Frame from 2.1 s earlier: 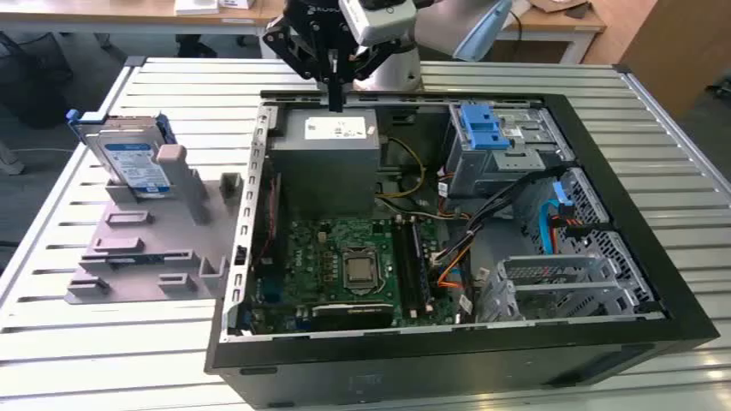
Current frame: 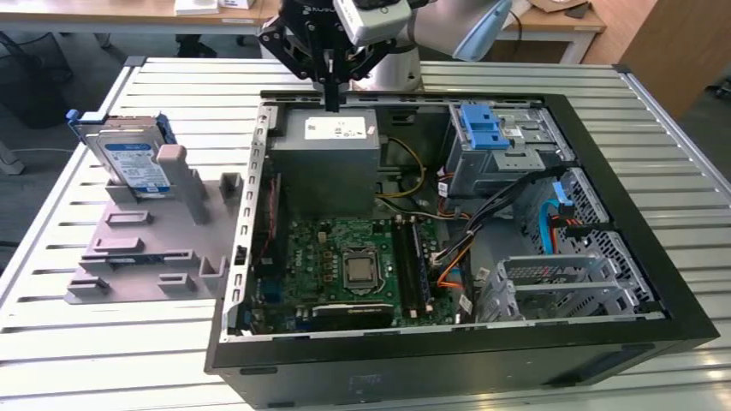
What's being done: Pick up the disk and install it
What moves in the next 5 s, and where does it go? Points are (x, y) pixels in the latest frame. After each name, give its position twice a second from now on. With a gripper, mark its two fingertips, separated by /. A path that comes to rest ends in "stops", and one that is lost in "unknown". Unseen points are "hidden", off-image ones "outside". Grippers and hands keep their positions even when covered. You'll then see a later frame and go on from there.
gripper: (334, 109)/(333, 109) (333, 109)/(332, 109) (332, 109)/(331, 109) (331, 109)/(330, 109) (329, 110)/(329, 110) (327, 110)/(327, 110) (325, 110)/(325, 110) (323, 110)/(323, 110) (321, 110)/(320, 110) stops

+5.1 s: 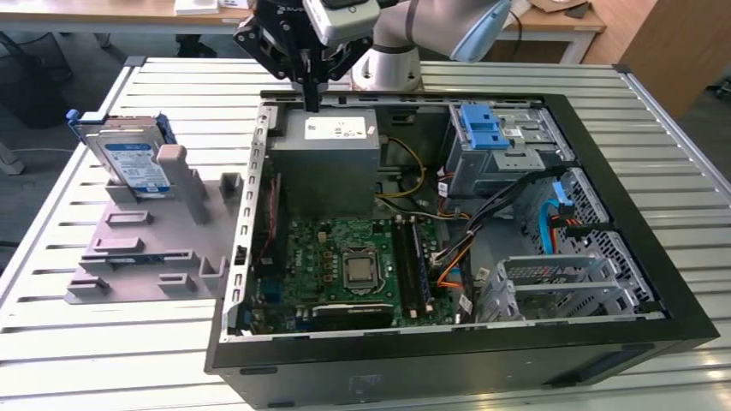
gripper: (314, 110)/(314, 110) (311, 110)/(311, 110) (307, 109)/(306, 109) (302, 108)/(301, 108) (295, 106)/(294, 106) (292, 106)/(292, 106) (291, 106)/(291, 106) (289, 106)/(288, 106) stops

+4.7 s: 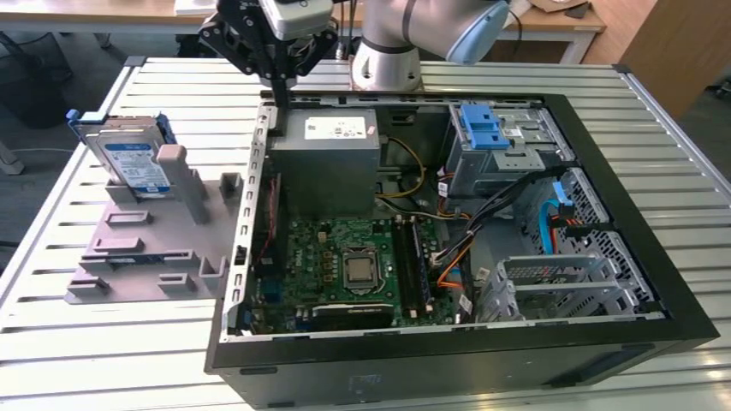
gripper: (286, 106)/(285, 106) (284, 106)/(284, 106) (284, 106)/(283, 106) (276, 106)/(275, 106) (275, 106)/(274, 106) stops

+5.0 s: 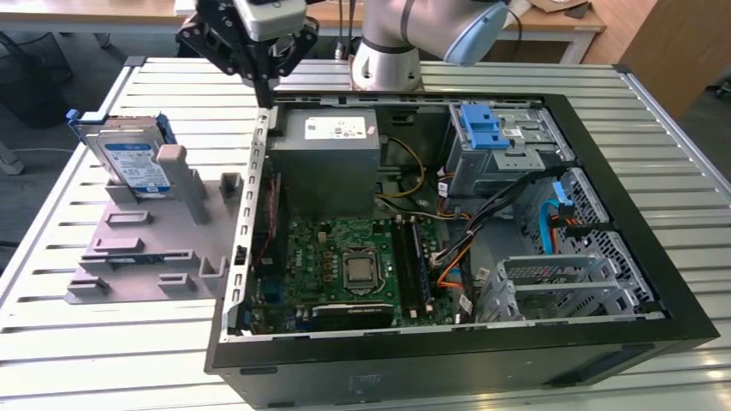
gripper: (269, 106)/(269, 106) (268, 106)/(267, 106) (266, 107)/(265, 106) (264, 107)/(264, 107) (262, 107)/(261, 107) (260, 107)/(260, 107) stops

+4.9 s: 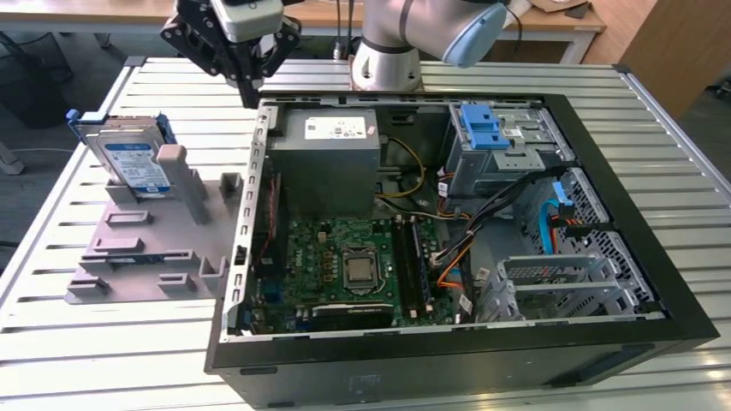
gripper: (255, 107)/(254, 107) (253, 107)/(253, 107) (252, 107)/(252, 107) (251, 108)/(250, 108) (250, 108)/(249, 108) (248, 108)/(247, 108) (244, 107)/(243, 107) (239, 106)/(238, 106) (234, 105)/(233, 105) (229, 105)/(228, 105) (225, 105)/(225, 105)

